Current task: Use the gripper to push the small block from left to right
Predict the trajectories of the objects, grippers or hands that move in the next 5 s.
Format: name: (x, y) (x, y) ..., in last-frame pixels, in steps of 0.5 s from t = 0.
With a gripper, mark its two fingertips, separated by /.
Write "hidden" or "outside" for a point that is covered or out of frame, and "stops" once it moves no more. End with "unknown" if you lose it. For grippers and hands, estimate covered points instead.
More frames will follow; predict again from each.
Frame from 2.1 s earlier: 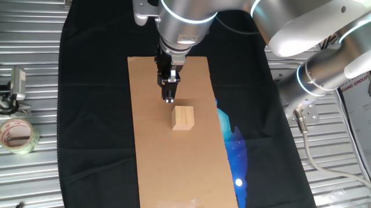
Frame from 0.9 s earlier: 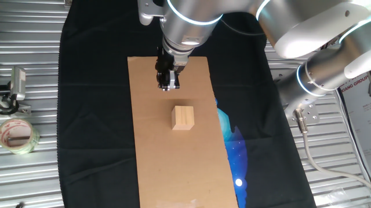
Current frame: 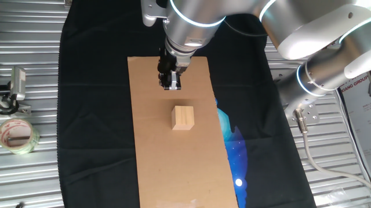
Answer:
gripper: (163, 83)/(163, 83) (165, 84)/(165, 84) (167, 86)/(167, 86) (170, 87)/(170, 87) (173, 89)/(173, 89) (174, 91)/(174, 91) (175, 93)/(175, 93) stops

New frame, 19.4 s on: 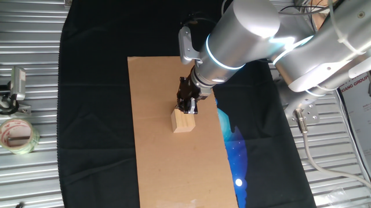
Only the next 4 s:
gripper: (177, 107)/(177, 107) (177, 108)/(177, 108) (177, 108)/(177, 108) (177, 108)/(177, 108) (177, 108)/(177, 108) (177, 107)/(177, 107) (179, 102)/(179, 102) (182, 97)/(182, 97) (185, 95)/(185, 95)

